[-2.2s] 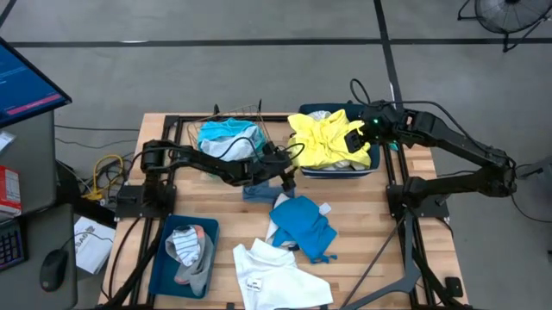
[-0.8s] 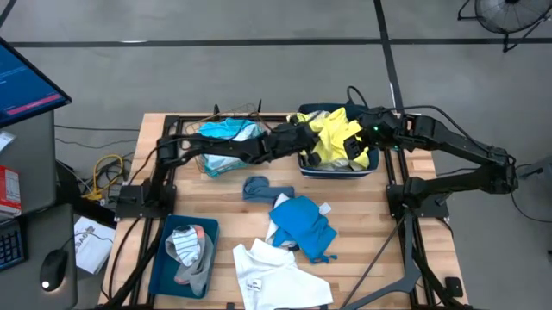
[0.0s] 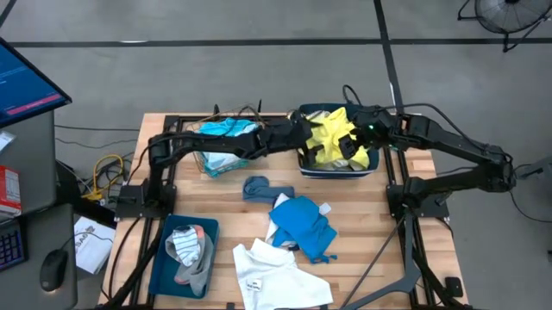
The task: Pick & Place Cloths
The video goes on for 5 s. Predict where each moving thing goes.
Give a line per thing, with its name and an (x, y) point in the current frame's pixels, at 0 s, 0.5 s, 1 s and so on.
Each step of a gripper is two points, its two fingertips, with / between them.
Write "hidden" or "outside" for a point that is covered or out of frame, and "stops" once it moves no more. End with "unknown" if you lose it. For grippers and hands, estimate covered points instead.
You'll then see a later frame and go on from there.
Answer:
robot's left gripper: (322, 126)/(328, 143) (315, 124)/(322, 140) (306, 127)/(311, 144) (281, 110)/(288, 130) (242, 98)/(253, 117) (232, 106)/(243, 123) stops
robot's right gripper: (339, 140)/(349, 132) (325, 141)/(335, 132) (320, 144)/(330, 135) (327, 146)/(336, 138) (325, 128)/(334, 121) (299, 118)/(309, 105) (301, 120)/(310, 109) (324, 112)/(324, 112) (300, 112)/(304, 105) (297, 117)/(305, 106) (308, 109)/(308, 109)

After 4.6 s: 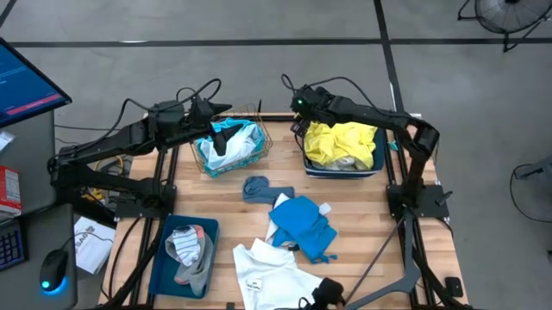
bright blue cloth: (303, 227) (303, 227) (303, 227) (303, 227) (303, 227) (303, 227) (304, 227) (304, 222) (303, 209) (301, 196) (272, 145)
robot's left gripper: (232, 106)/(243, 123) (233, 108)/(243, 125) (233, 110)/(244, 126) (234, 111)/(244, 127) (230, 139)/(235, 157) (269, 160)/(269, 180) (302, 205)/(296, 224) (303, 223)/(296, 242) (295, 221)/(294, 225) (300, 202)/(300, 202) (272, 136)/(272, 136)
robot's right gripper: (300, 116)/(306, 107) (314, 107)/(314, 107) (330, 142)/(330, 142) (327, 146)/(328, 145) (329, 125)/(340, 116) (339, 128)/(350, 118) (340, 141)/(350, 129) (339, 149)/(347, 136) (337, 161)/(344, 149) (337, 167)/(343, 155) (343, 156)/(350, 143)

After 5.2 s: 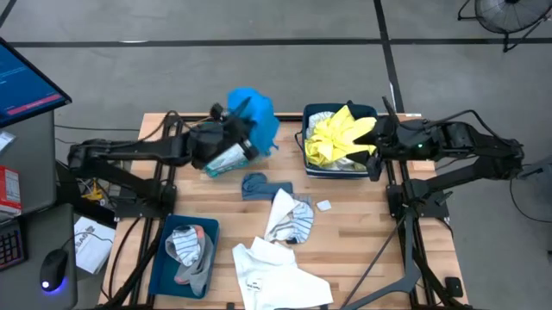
bright blue cloth: (254, 119) (235, 129) (230, 137) stops
white sock: (279, 211) (279, 211) (279, 211) (279, 211) (279, 211) (278, 203) (275, 190) (272, 177) (272, 175) (272, 176) (262, 173)
gray ribbed sock: (286, 221) (286, 221) (286, 221) (286, 221) (286, 221) hidden hidden hidden hidden hidden (273, 187)
robot's left gripper: (256, 117)/(256, 117) (234, 121)/(234, 121) (227, 142)/(228, 143) (224, 134)/(233, 141) (218, 129)/(225, 138) (203, 127)/(204, 140) (205, 132)/(204, 145) (224, 149)/(222, 162) (255, 170)/(257, 186) (263, 173)/(266, 186) (257, 173)/(257, 173)
robot's right gripper: (346, 155)/(352, 142) (347, 155)/(353, 141) (338, 157)/(344, 143) (317, 166)/(325, 152) (295, 192)/(302, 179) (279, 205)/(286, 193) (280, 189)/(280, 189) (283, 169)/(283, 169) (282, 167)/(282, 167) (279, 171)/(279, 171) (285, 176)/(288, 172)

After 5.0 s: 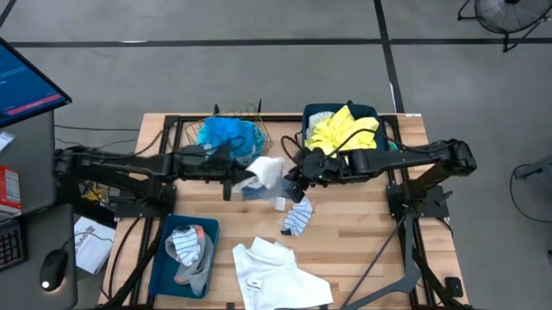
white sock: (262, 173) (231, 202) (215, 230) (198, 258) stops
gray ribbed sock: (273, 187) (273, 201) (273, 201) (273, 201) (273, 201) (273, 201) (273, 201) (273, 201) (271, 202) (270, 199) (269, 197)
robot's left gripper: (257, 173)/(257, 173) (223, 199)/(223, 199) (192, 253)/(192, 253) (183, 256)/(184, 256) (188, 252)/(188, 253) (185, 251)/(188, 259) (191, 246)/(192, 253) (213, 229)/(211, 238) (219, 213)/(219, 223) (237, 191)/(240, 206) (258, 182)/(260, 200)
robot's right gripper: (285, 176)/(288, 172) (286, 188)/(294, 177) (287, 193)/(294, 182) (287, 196)/(294, 185) (288, 199)/(294, 187) (288, 205)/(294, 188) (287, 211)/(286, 193) (283, 202)/(281, 189) (276, 190)/(276, 190) (278, 181)/(278, 181) (270, 186)/(270, 186)

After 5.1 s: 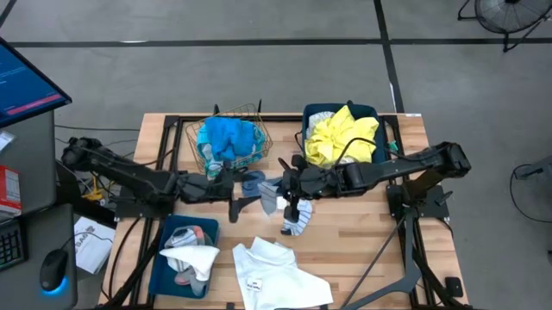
gray ribbed sock: (269, 196) (268, 200) (264, 204) (258, 208) (234, 223) (206, 240) (182, 254) (179, 254) stops
blue-striped white sock: (297, 217) (297, 217) (297, 217) (297, 217) (297, 217) (297, 217) (296, 217) (294, 218) (289, 214) (275, 200) (269, 199)
robot's left gripper: (258, 179)/(261, 196) (262, 179)/(263, 196) (265, 189)/(265, 197) (257, 201)/(257, 201) (204, 237)/(204, 237) (178, 253)/(178, 253) (173, 252)/(174, 260) (163, 254)/(166, 269) (180, 246)/(180, 257) (214, 185)/(217, 201) (254, 188)/(257, 206)
robot's right gripper: (270, 187)/(270, 187) (268, 191)/(268, 191) (264, 199)/(265, 198) (277, 207)/(277, 200) (290, 217)/(289, 204) (288, 217)/(288, 206) (297, 220)/(298, 202) (299, 222)/(300, 206) (294, 209)/(294, 208) (280, 196)/(281, 196) (276, 198)/(276, 198)

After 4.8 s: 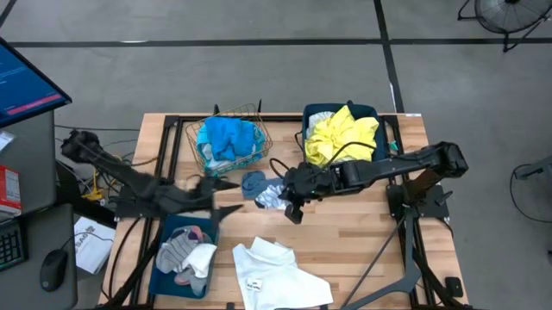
blue-striped white sock: (272, 197) (266, 201) (261, 202) (224, 220) (187, 246) (181, 250) (185, 245) (191, 239) (198, 232) stops
slate blue sock: (266, 186) (266, 186) (266, 186) (266, 186) (266, 186) (266, 186) (266, 190) (267, 196) (268, 201) (266, 208) (264, 214)
robot's left gripper: (239, 186)/(242, 204) (266, 193)/(268, 211) (266, 198)/(267, 202) (228, 226)/(228, 226) (172, 259)/(172, 259) (165, 260)/(166, 263) (165, 258)/(169, 271) (185, 251)/(187, 259) (208, 208)/(208, 218) (248, 194)/(249, 211) (262, 205)/(262, 215)
robot's right gripper: (279, 194)/(279, 194) (269, 199)/(269, 198) (268, 201)/(269, 201) (287, 208)/(287, 196) (282, 210)/(284, 196) (272, 199)/(274, 184) (273, 195)/(275, 184) (273, 196)/(273, 196) (269, 194)/(269, 194) (261, 203)/(261, 203) (261, 212)/(261, 212)

